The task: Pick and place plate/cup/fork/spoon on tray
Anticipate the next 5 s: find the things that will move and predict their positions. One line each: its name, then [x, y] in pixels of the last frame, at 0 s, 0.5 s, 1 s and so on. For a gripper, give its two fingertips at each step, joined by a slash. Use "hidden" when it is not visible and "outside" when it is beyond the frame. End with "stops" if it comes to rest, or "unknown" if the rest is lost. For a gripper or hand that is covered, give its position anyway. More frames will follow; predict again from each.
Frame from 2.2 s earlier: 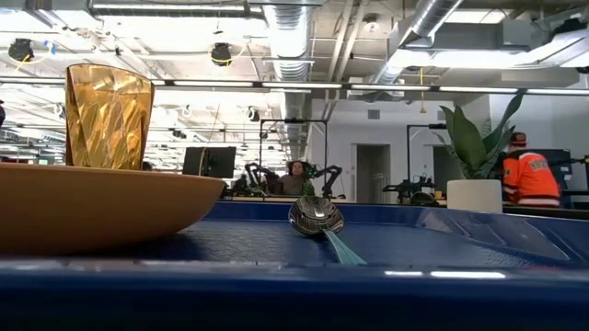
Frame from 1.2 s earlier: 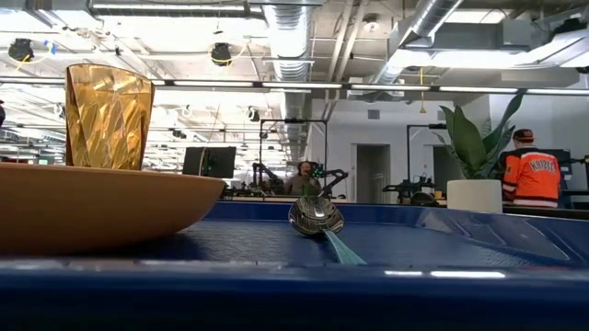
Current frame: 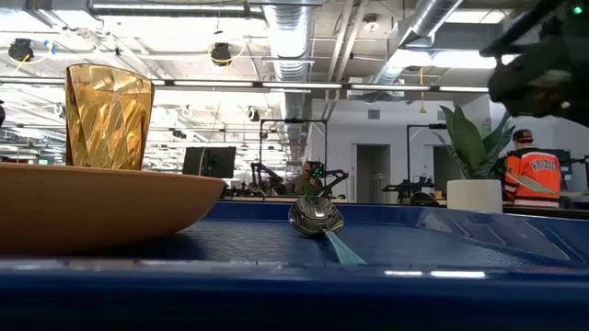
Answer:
fork with peach handle: [558, 190] [534, 139] [470, 101] [449, 108] [457, 150] [460, 181] [460, 208] [460, 235] [460, 242] stops
robot's right gripper: outside [512, 141]/[522, 143] [423, 99]/[432, 104] [397, 118]/[407, 124] [401, 146]/[412, 150] [402, 177]/[414, 180] [403, 192]/[416, 195] [409, 215]/[422, 218] [403, 225]/[426, 230] [399, 224]/[433, 231] [397, 222]/[434, 230]

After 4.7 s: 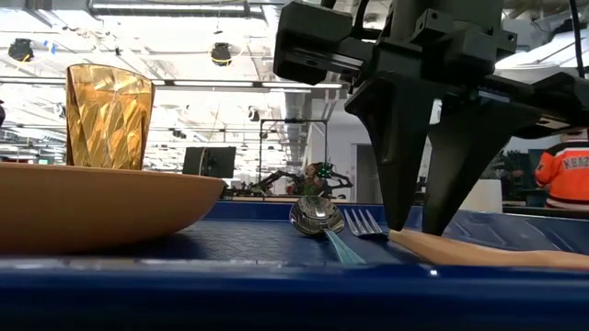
robot's left gripper: outside outside outside outside outside outside outside [144, 32]/outside [161, 51]/[145, 13] [162, 67]/[151, 31] [162, 92]/[159, 58]
robot's right gripper: [398, 224]/[435, 231] [398, 189]/[433, 197] outside/[339, 15] outside outside outside/[468, 4] [466, 44]/[464, 56] [464, 59]/[462, 71] [463, 68]/[461, 80] [461, 84]/[461, 95] [461, 87]/[461, 97]

